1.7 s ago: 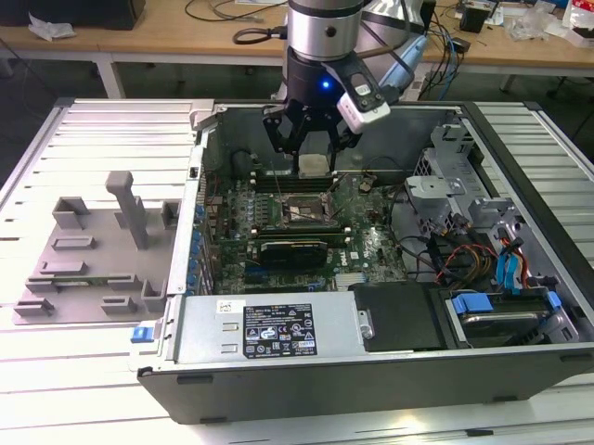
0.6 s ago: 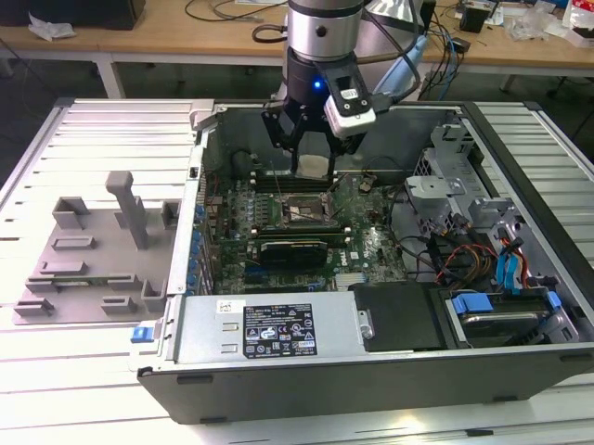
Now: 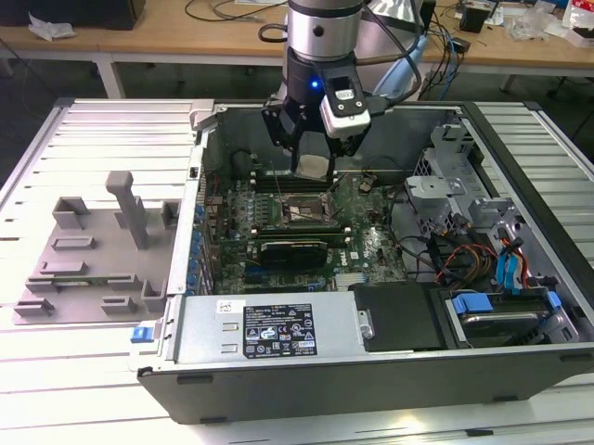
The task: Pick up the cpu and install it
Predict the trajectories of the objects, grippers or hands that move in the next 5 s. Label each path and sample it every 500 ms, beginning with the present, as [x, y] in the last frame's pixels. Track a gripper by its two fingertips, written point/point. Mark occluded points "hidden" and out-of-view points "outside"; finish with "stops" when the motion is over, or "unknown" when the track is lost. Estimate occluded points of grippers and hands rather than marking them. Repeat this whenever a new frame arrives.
gripper: [328, 176]/[298, 171] [328, 177]/[299, 171] [327, 179]/[299, 170] [326, 180]/[300, 169] [325, 181]/[300, 169] [324, 183]/[301, 168] [322, 184]/[302, 168] [320, 186]/[303, 168] [317, 187]/[305, 168] stops

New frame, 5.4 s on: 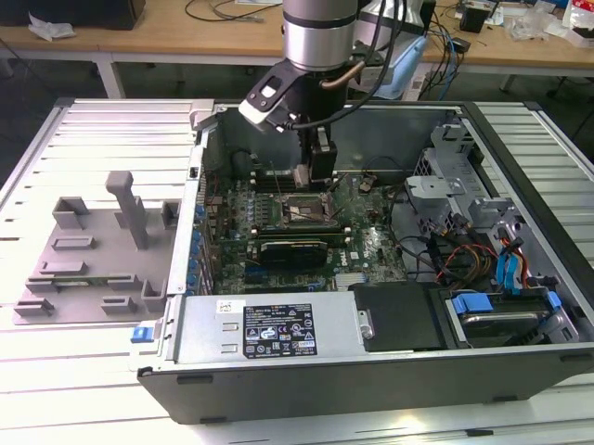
silver square CPU: [308, 174] [307, 178] [307, 181] [307, 183] [306, 184] [306, 187] [305, 190] [305, 194] [304, 198] [304, 201] [304, 204]
gripper: [315, 192]/[309, 172] [314, 195]/[309, 174] [313, 196]/[309, 176] [313, 199]/[309, 179] [312, 201]/[308, 181] [311, 204]/[308, 183] [311, 207]/[307, 186] [309, 211]/[306, 191] [309, 215]/[305, 195] stops

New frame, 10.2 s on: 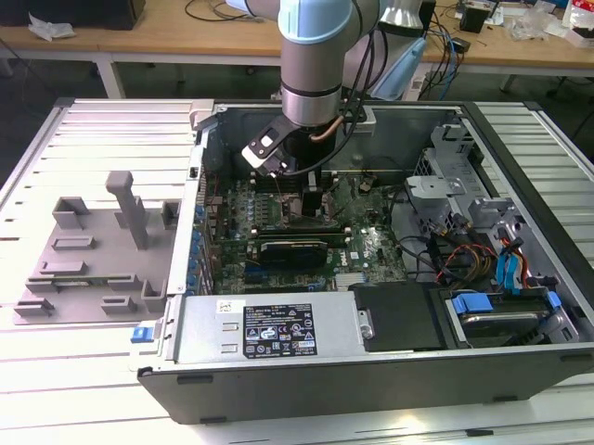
gripper: [308, 217]/[306, 198] [308, 215]/[306, 197] [309, 214]/[306, 197] [307, 206]/[307, 205] [307, 206]/[307, 206] [305, 209]/[305, 208] [305, 210]/[305, 209] [305, 210]/[305, 210] [305, 207]/[305, 207] [306, 200]/[306, 199] [307, 193]/[307, 193]

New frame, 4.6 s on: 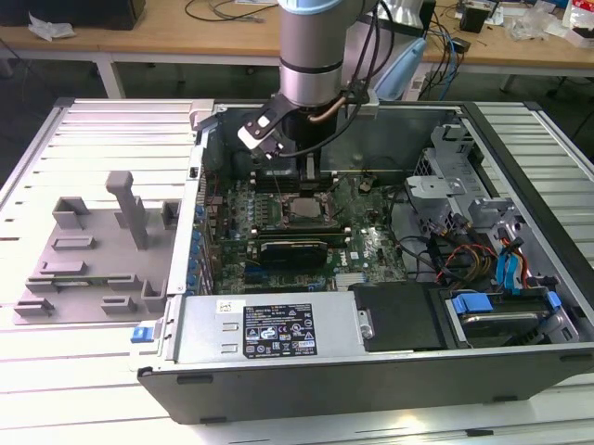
gripper: [306, 198]/[306, 198] [307, 193]/[307, 193] [307, 193]/[307, 192] [307, 193]/[307, 192] [307, 191]/[307, 190] [307, 187]/[307, 187] [307, 187]/[307, 186] [307, 186]/[307, 186] [307, 186]/[307, 186] [308, 185]/[308, 184] [308, 180]/[308, 180]

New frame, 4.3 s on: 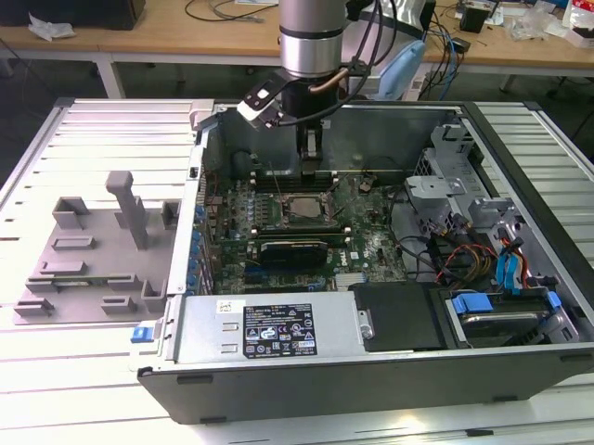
gripper: [308, 185]/[308, 185] [308, 184]/[308, 183] [308, 178]/[308, 178] [308, 177]/[308, 177] [308, 177]/[308, 177] [309, 177]/[309, 177] [310, 177]/[310, 177] [315, 177]/[315, 177] [321, 178]/[321, 177] [327, 178]/[327, 177] [334, 177]/[334, 177]

